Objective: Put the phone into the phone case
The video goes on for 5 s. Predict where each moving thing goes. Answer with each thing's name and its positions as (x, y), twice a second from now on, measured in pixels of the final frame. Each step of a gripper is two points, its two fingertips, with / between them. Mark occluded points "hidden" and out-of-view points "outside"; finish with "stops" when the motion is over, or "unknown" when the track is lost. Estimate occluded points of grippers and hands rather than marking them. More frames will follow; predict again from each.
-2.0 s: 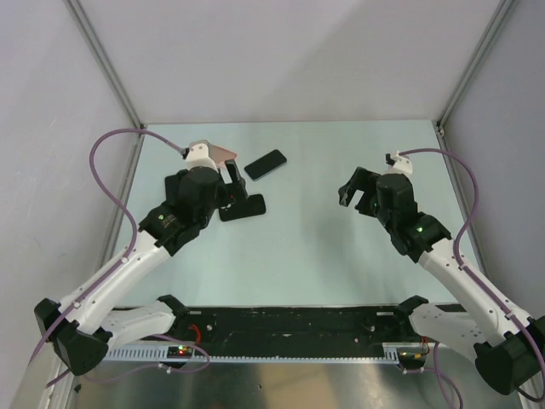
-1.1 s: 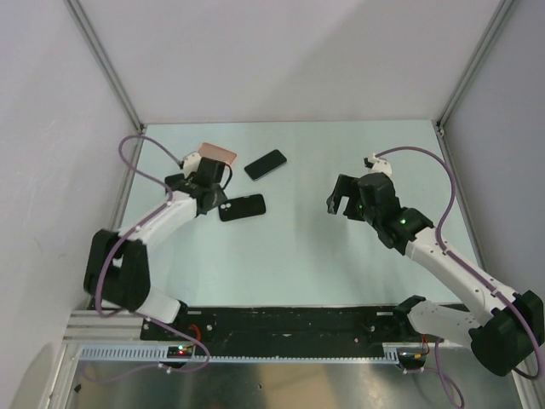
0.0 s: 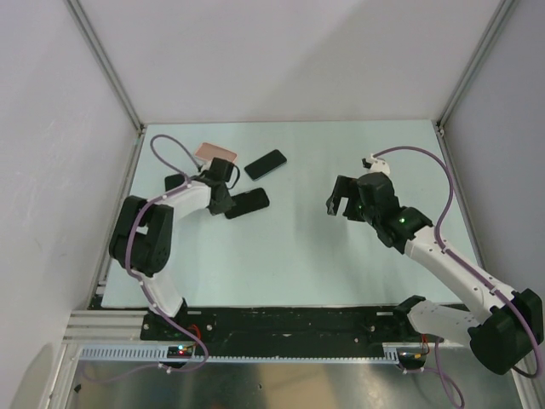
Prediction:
black phone case: (246, 203) (286, 207) (294, 224) stops
robot's left gripper: (224, 210)/(224, 210) (268, 192)/(268, 192) (264, 209)/(283, 217) (199, 174)/(227, 171) (158, 183)/(184, 173) (163, 194)/(188, 186) (167, 198)/(189, 190) (180, 197)/(184, 195) (163, 199)/(186, 189) (161, 203)/(185, 194) (164, 203)/(186, 193)
robot's right gripper: (329, 202)/(357, 206) (330, 201)/(359, 206) (329, 202)/(357, 207) (328, 203)/(356, 207) (325, 205)/(353, 209) (324, 206)/(352, 210) (323, 206)/(351, 209) (320, 206)/(348, 209) (314, 207)/(342, 209) stops

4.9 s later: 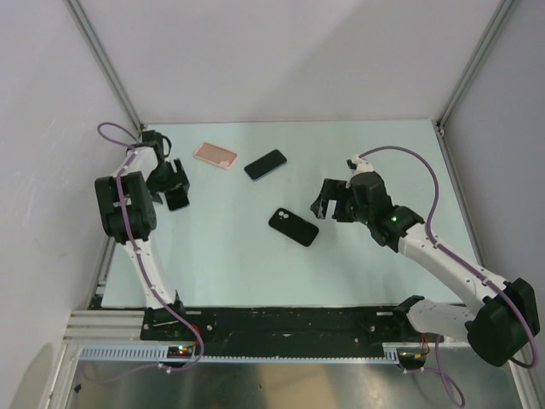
black phone: (175, 191) (175, 191) (175, 192) (180, 205) (215, 230) (248, 247) (262, 251) stops
robot's left gripper: (163, 203)/(186, 193) (165, 204)/(187, 195) (168, 203)/(186, 196) (176, 216)/(194, 206) (211, 239)/(227, 226) (256, 263)/(273, 250) (261, 259)/(279, 246) (264, 258)/(282, 245) stops
robot's right gripper: (312, 207)/(339, 208) (312, 207)/(339, 209) (312, 207)/(339, 209) (311, 208)/(338, 209) (311, 213)/(337, 214) (309, 222)/(336, 222) (303, 237)/(327, 237) (280, 255)/(296, 254) (277, 253)/(286, 253) (277, 256)/(281, 257) (279, 256)/(279, 256)

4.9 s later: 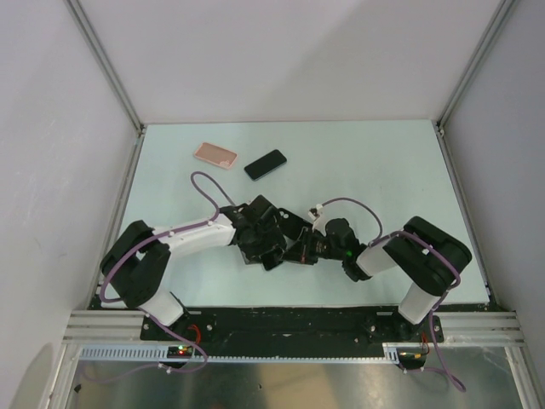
black phone case: (294, 227) (294, 227) (294, 227) (294, 227) (292, 228) (284, 238) (280, 244) (276, 246) (266, 250) stops
black phone: (265, 251) (270, 239) (299, 230) (322, 228) (333, 231) (327, 236) (323, 242) (327, 245) (333, 245) (322, 247) (297, 247)
robot's left gripper: (262, 261)/(284, 249) (245, 226)/(271, 214) (248, 184)/(269, 176) (284, 184)/(299, 181) (313, 211)/(326, 209) (292, 227)/(304, 224) (291, 230)/(305, 228) (307, 224)/(321, 223) (299, 252)/(313, 252) (293, 241)/(309, 241) (238, 211)/(253, 205)
robot's right gripper: (279, 257)/(280, 257) (284, 248)/(285, 248) (310, 226)/(311, 227) (333, 241)/(333, 242) (345, 240)/(346, 240) (338, 245)/(338, 245) (332, 252)/(333, 252) (342, 253)/(343, 253) (347, 255)/(347, 255) (345, 256)/(345, 256) (307, 256)/(307, 256)

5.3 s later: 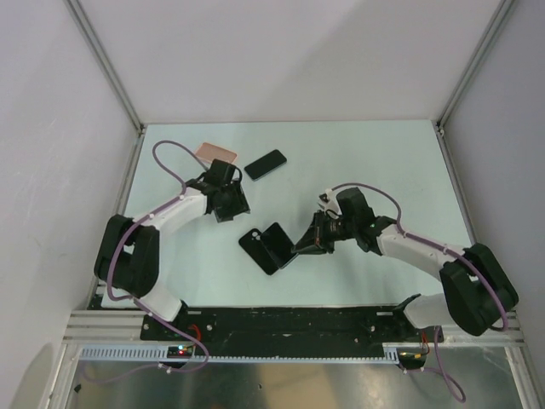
black phone: (278, 245) (271, 247) (266, 249) (263, 250) stops
robot's left gripper: (233, 218)/(248, 211) (232, 219)/(247, 213) (232, 222)/(246, 216) (238, 224)/(251, 220) (239, 230)/(251, 226) (240, 230)/(251, 226) (240, 230)/(251, 226) (242, 225)/(254, 222) (237, 226)/(248, 223) (238, 233)/(247, 230) (241, 239)/(248, 235)
robot's right gripper: (293, 251)/(293, 251) (284, 251)/(285, 252) (279, 256)/(279, 256) (277, 257)/(277, 258) (277, 258)/(278, 258) (281, 257)/(289, 265) (285, 256)/(298, 264) (285, 266)/(299, 270) (275, 269)/(286, 273) (274, 267)/(281, 270) (280, 262)/(284, 265)

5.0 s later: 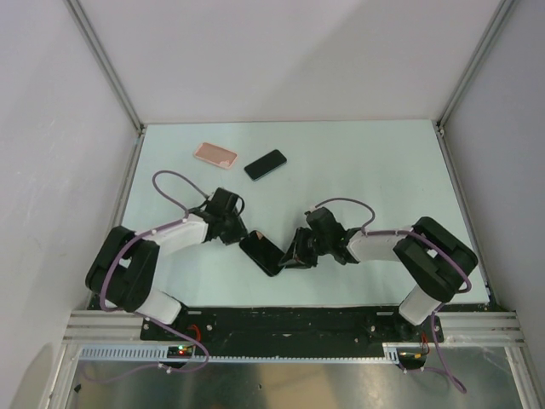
robot's left gripper: (241, 239)/(249, 235) (243, 244)/(251, 239) (246, 245)/(253, 240) (247, 242)/(257, 236) (249, 231)/(264, 226) (243, 231)/(260, 229) (217, 239)/(231, 229) (214, 242)/(227, 231) (214, 241)/(227, 230) (215, 241)/(227, 230) (219, 242)/(232, 232)
robot's right gripper: (280, 263)/(284, 265) (287, 265)/(290, 268) (290, 268)/(293, 270) (288, 267)/(293, 271) (291, 264)/(303, 272) (291, 254)/(310, 254) (260, 259)/(278, 239) (261, 268)/(276, 243) (263, 267)/(277, 243) (261, 266)/(274, 245) (260, 267)/(273, 247)

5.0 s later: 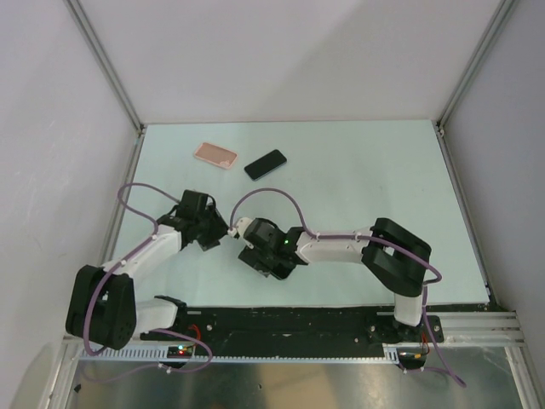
robot's left gripper: (219, 242)/(232, 232) (220, 243)/(233, 234) (221, 244)/(233, 234) (235, 237)/(247, 231) (243, 242)/(254, 240) (246, 246)/(256, 245) (247, 246)/(257, 244) (247, 246)/(257, 244) (247, 246)/(257, 244) (249, 244)/(258, 243) (250, 244)/(264, 241)
robot's right gripper: (260, 267)/(273, 247) (259, 268)/(273, 245) (253, 259)/(267, 235) (292, 226)/(306, 221) (293, 261)/(304, 260) (286, 269)/(294, 269) (287, 269)/(294, 270) stops

